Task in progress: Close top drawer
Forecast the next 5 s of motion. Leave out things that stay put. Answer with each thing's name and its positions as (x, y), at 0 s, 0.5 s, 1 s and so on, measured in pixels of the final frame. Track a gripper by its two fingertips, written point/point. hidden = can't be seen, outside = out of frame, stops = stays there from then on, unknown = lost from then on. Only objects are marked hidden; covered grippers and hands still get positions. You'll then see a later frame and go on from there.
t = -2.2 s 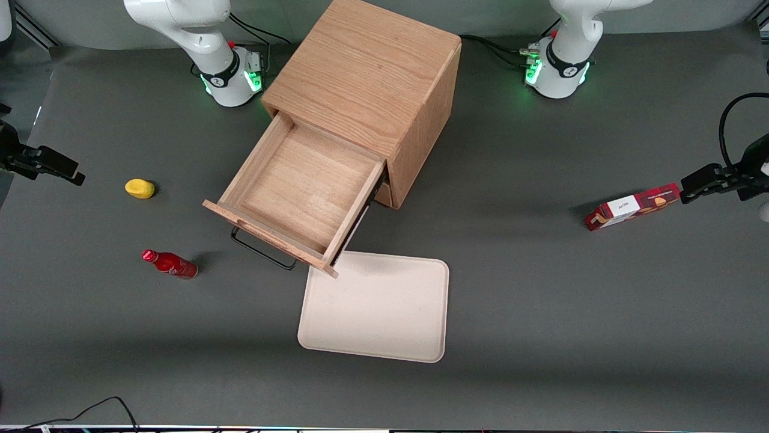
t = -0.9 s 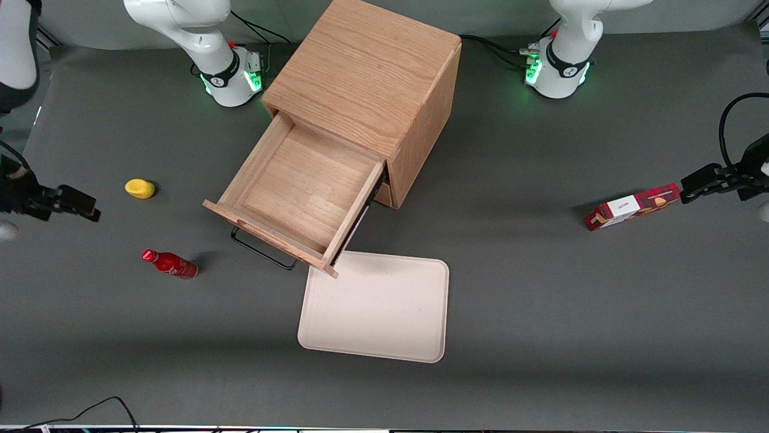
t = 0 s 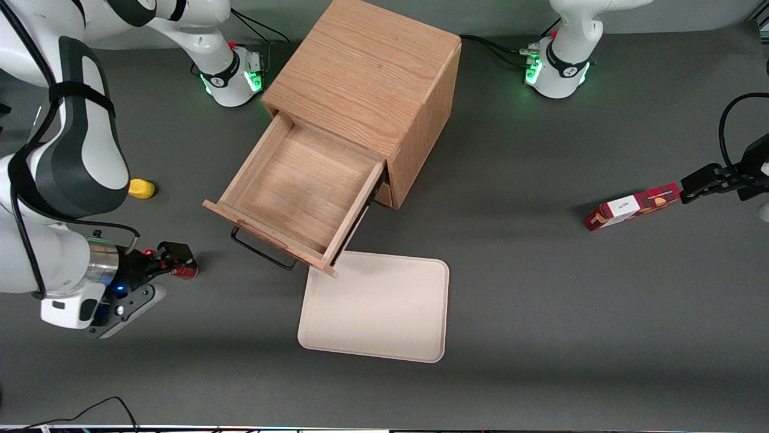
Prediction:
wooden top drawer: (304, 190) (304, 190) (304, 190) (304, 190) (304, 190) (304, 190) (304, 190) (308, 184) (313, 178) (320, 167) (327, 156)
gripper: (159, 290)/(194, 265) (209, 286)/(230, 256) (227, 282)/(247, 251) (238, 280)/(256, 250) (249, 277)/(267, 247) (250, 277)/(268, 248) (252, 277)/(270, 247) (256, 275)/(273, 245) (261, 268)/(278, 238) (269, 253)/(286, 223) (273, 241)/(291, 211)

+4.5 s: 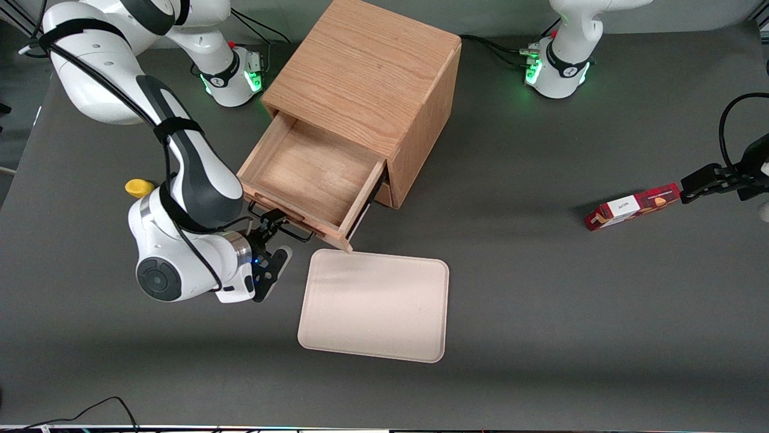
wooden top drawer: (321, 166) (328, 155) (335, 143) (342, 133) (348, 123) (353, 114) (357, 107) stops
gripper: (269, 252)/(286, 221) (274, 239)/(292, 209) (283, 226)/(301, 196) (291, 217)/(309, 187) (302, 206)/(320, 177) (308, 195)/(326, 167) (312, 187)/(330, 158) stops

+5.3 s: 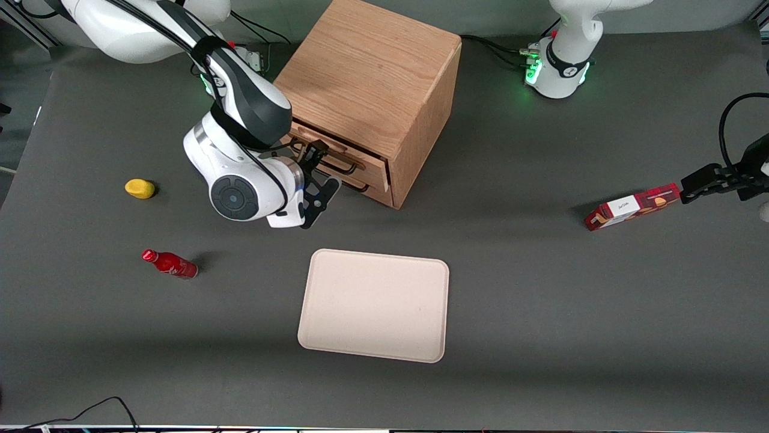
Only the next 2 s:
gripper: (303, 182)/(324, 152) (302, 180)/(323, 150) (254, 197)/(281, 168) (146, 217)/(185, 199) (55, 203)/(101, 202)

